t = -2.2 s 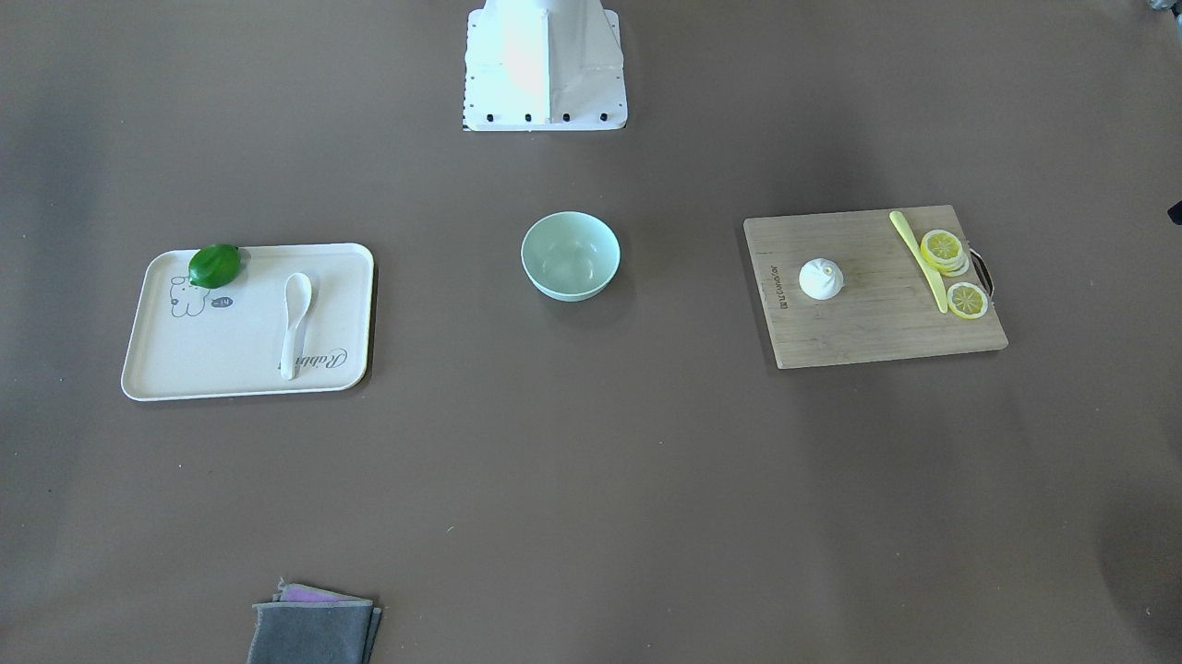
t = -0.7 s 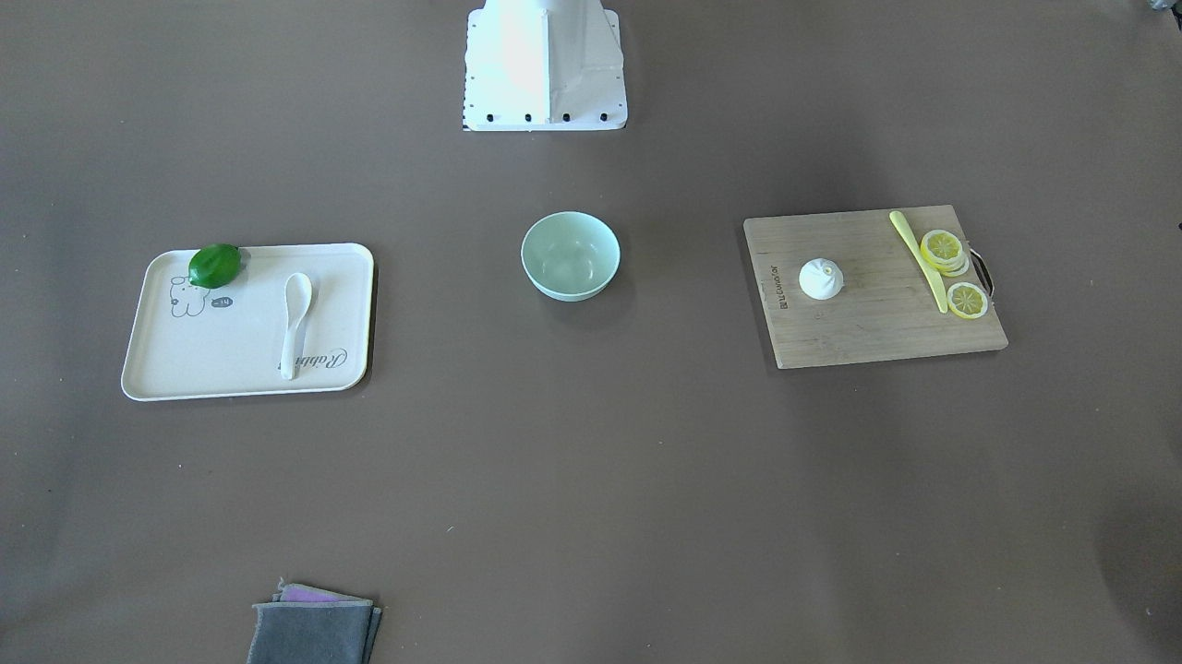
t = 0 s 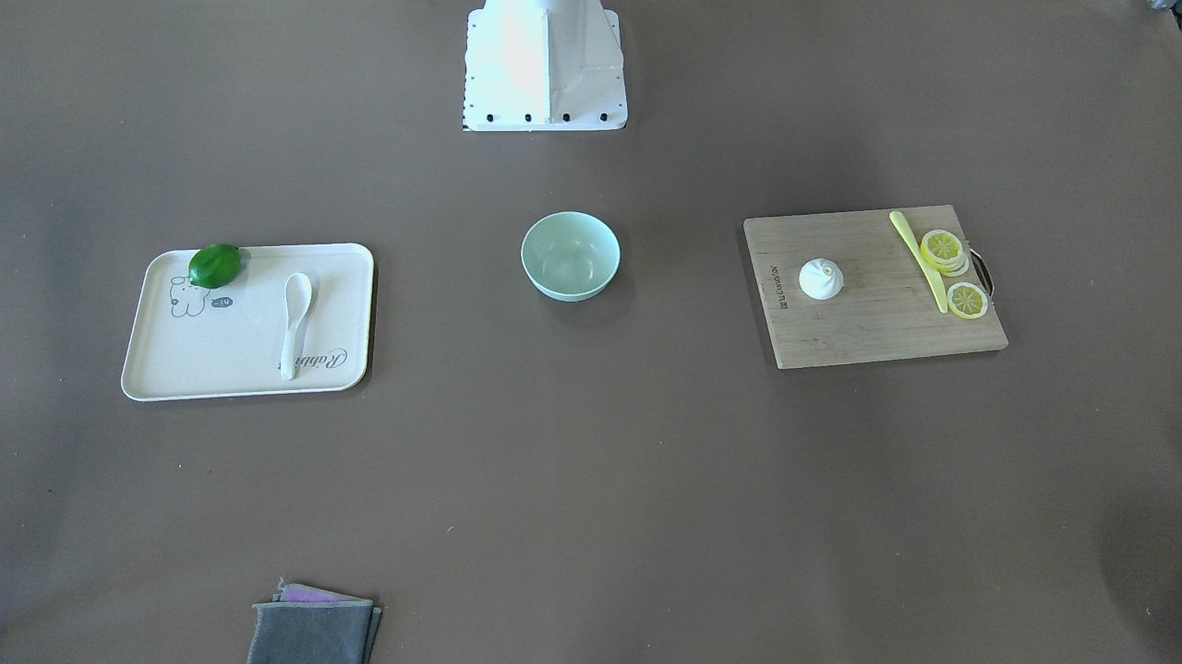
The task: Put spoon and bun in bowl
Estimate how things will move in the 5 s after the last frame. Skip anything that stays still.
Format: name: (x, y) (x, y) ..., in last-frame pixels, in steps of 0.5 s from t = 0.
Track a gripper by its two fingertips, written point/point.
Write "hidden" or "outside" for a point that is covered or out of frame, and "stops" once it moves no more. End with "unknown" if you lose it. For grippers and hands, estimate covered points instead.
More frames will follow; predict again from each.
white round bun: (822, 278) (822, 278) (822, 278) (822, 278) (822, 278) (822, 278) (822, 278) (822, 278) (814, 277) (797, 273) (780, 269)
robot's left gripper: outside outside (1180, 295)/(1106, 264) (1018, 304)/(958, 282) (911, 313)/(851, 294) (882, 306)/(823, 289) (859, 294)/(804, 277) (862, 280)/(809, 262) (858, 282)/(806, 265) (839, 285)/(799, 271) (805, 273)/(791, 266)
robot's right gripper: outside outside (58, 316)/outside (192, 323)/(105, 336) (242, 320)/(162, 326) stops

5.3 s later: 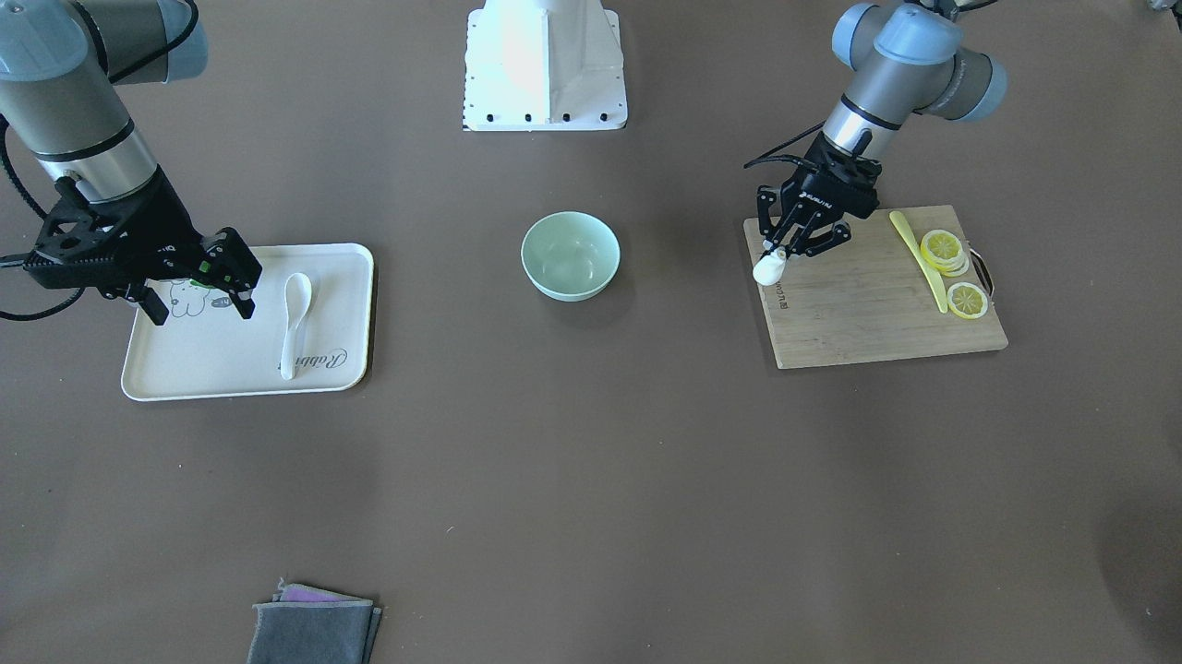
white round bun: (770, 267) (666, 283) (633, 276) (606, 266) (580, 257) stops
white soup spoon: (295, 319) (295, 319) (295, 319) (295, 319) (295, 319) (295, 319) (295, 319) (295, 319) (295, 319) (343, 303) (420, 277)
robot's left gripper: (773, 270)/(763, 265) (675, 286)/(665, 282) (596, 259)/(574, 249) (602, 244)/(544, 217) (629, 241)/(570, 212) (783, 282)/(721, 252) (849, 294)/(784, 264) stops
robot's right gripper: (248, 315)/(168, 321) (249, 316)/(169, 322) (249, 317)/(169, 323) (251, 318)/(171, 324) (258, 326)/(179, 331) (286, 337)/(211, 340) (299, 340)/(241, 340) (310, 349)/(265, 349) (297, 350)/(285, 350) (324, 339)/(311, 339) (423, 310)/(410, 308)

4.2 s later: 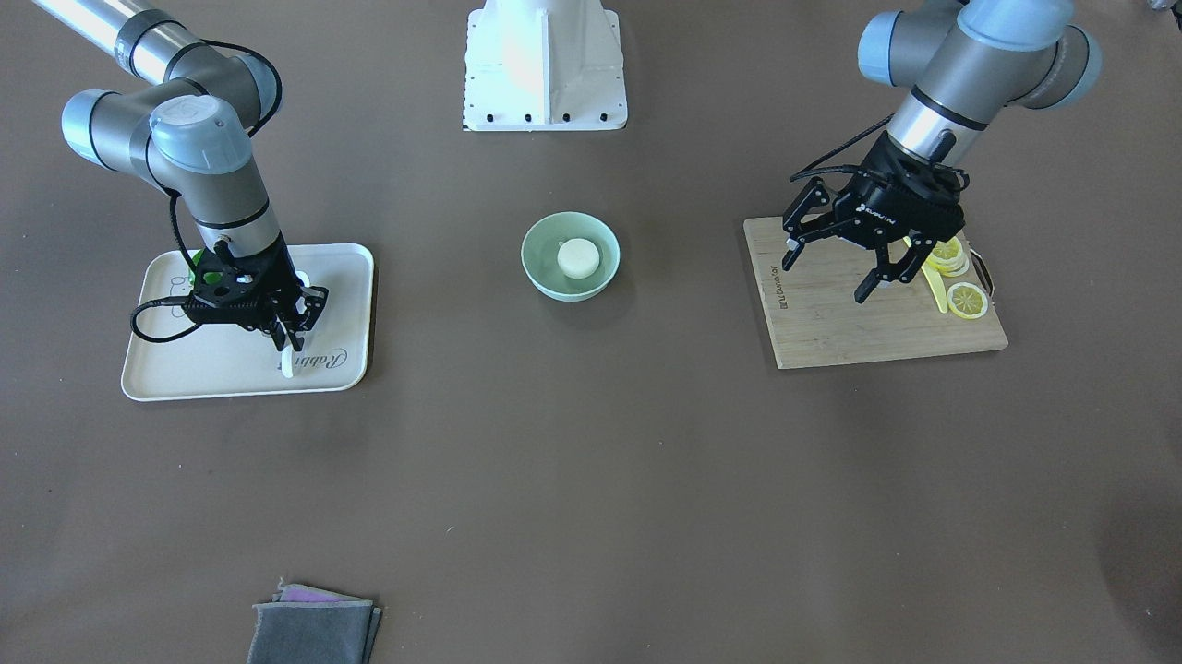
white soup spoon: (295, 319) (372, 293) (449, 267) (509, 251) (533, 260) stops
robot's left gripper: (855, 297)/(789, 268) (855, 298)/(790, 269) (855, 299)/(789, 270) (850, 304)/(785, 276) (848, 311)/(784, 284) (850, 313)/(785, 286) (850, 312)/(785, 285) (885, 314)/(820, 287) (1099, 313)/(1019, 282) outside outside
robot's right gripper: (302, 347)/(289, 347) (353, 333)/(340, 332) (461, 293)/(449, 289) (514, 276)/(503, 272) (530, 286)/(519, 281) (534, 275)/(524, 270) (552, 260)/(506, 242) (488, 232)/(412, 217) (286, 252)/(192, 256) (30, 253)/outside outside

